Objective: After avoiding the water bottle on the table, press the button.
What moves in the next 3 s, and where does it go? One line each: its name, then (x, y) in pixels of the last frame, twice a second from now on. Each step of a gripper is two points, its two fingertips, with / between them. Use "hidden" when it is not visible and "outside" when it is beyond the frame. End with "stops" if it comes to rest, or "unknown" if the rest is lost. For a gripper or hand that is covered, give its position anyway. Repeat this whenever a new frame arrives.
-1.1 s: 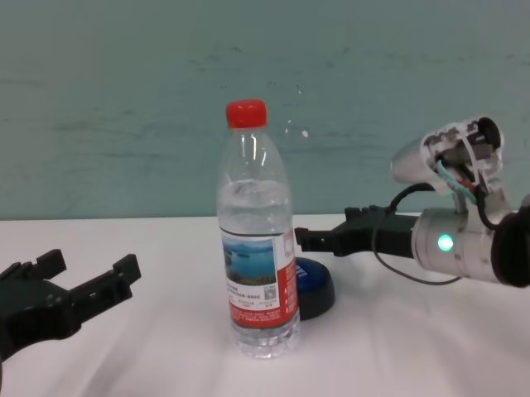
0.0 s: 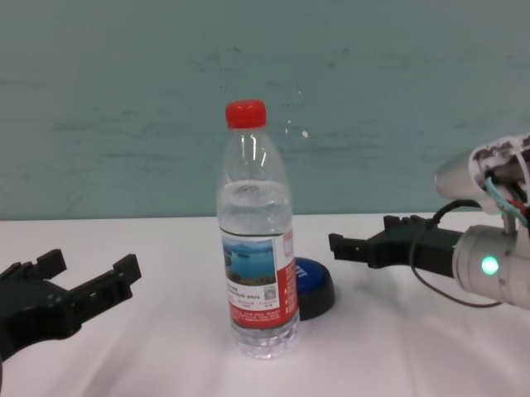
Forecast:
robot's right gripper: (321, 231)/(373, 217) (335, 230)/(390, 216) (346, 232)/(404, 217) (351, 235)/(412, 219) (350, 242)/(415, 226) (353, 255)/(421, 239) (355, 260)/(424, 245)

